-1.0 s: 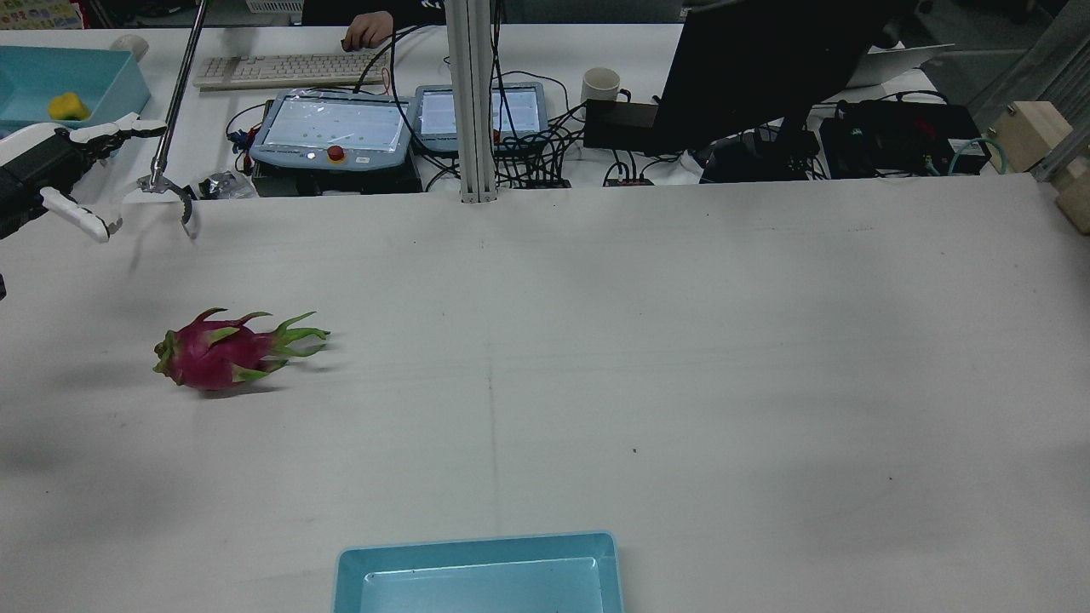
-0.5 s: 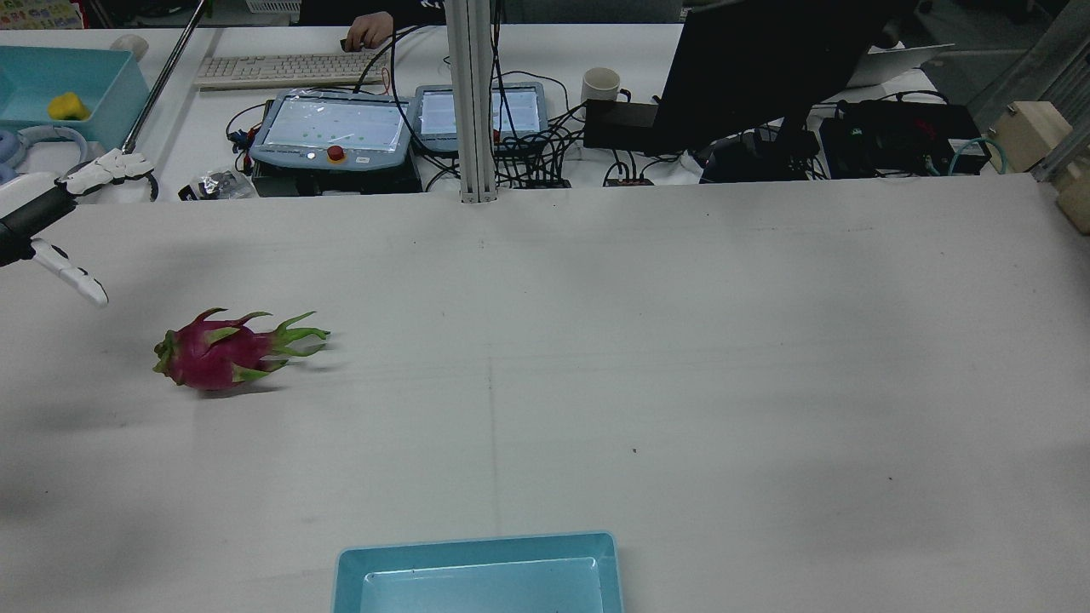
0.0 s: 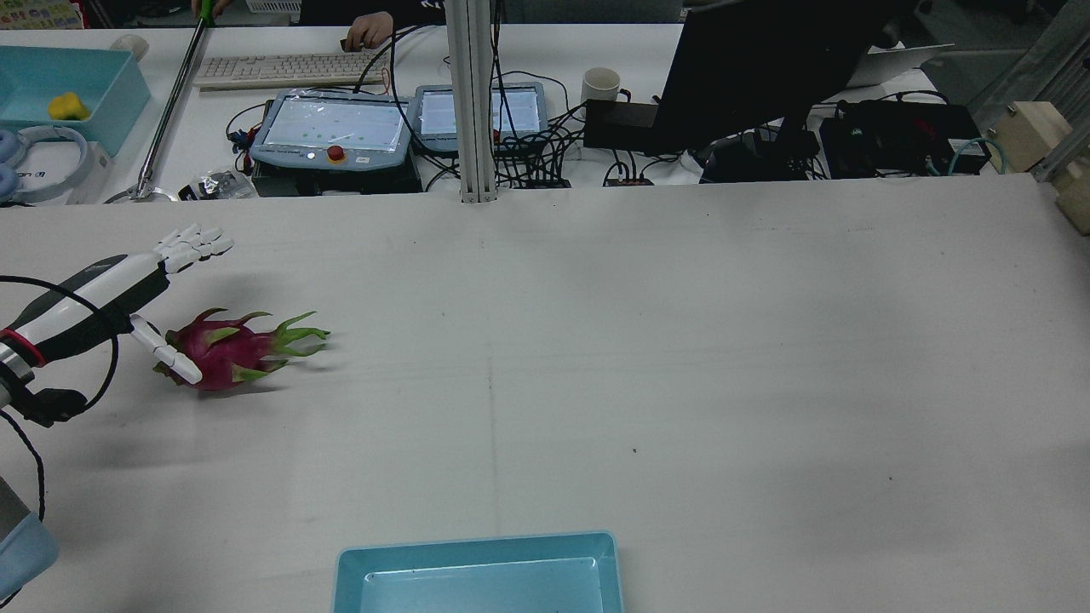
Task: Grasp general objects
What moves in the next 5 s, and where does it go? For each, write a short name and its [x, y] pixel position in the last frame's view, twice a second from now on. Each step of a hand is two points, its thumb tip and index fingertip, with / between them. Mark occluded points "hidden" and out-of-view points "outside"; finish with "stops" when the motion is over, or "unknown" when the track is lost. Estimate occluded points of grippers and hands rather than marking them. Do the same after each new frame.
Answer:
white five-fingered robot hand: [198, 378]/[232, 243] [204, 395]/[240, 258] [202, 401]/[240, 264] [210, 407]/[253, 274] [232, 426]/[277, 300] [220, 427]/[270, 290] [202, 420]/[258, 285] [190, 407]/[248, 292] [179, 395]/[238, 299] [198, 403]/[230, 308] [198, 395]/[218, 315]

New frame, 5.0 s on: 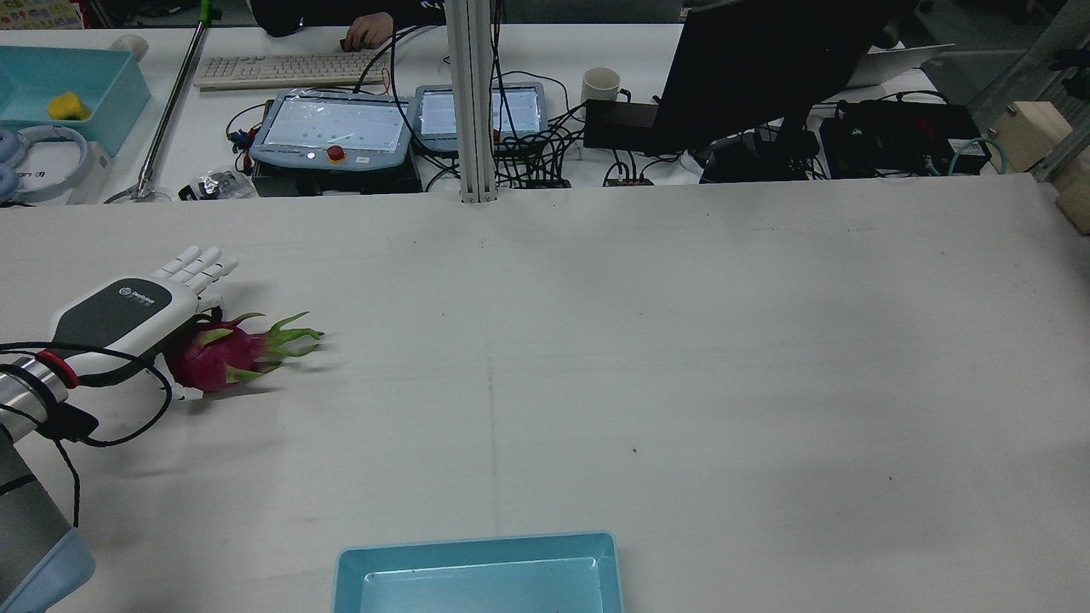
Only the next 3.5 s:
pink dragon fruit: [227, 352] [240, 344] [318, 337] [399, 366] [449, 444] [487, 520] [513, 582] [538, 595]
white five-fingered robot hand: [198, 395]/[218, 315] [213, 385]/[231, 305] [286, 380]/[313, 293] [358, 411]/[403, 318] [392, 490]/[459, 390] [423, 562]/[502, 460] outside outside

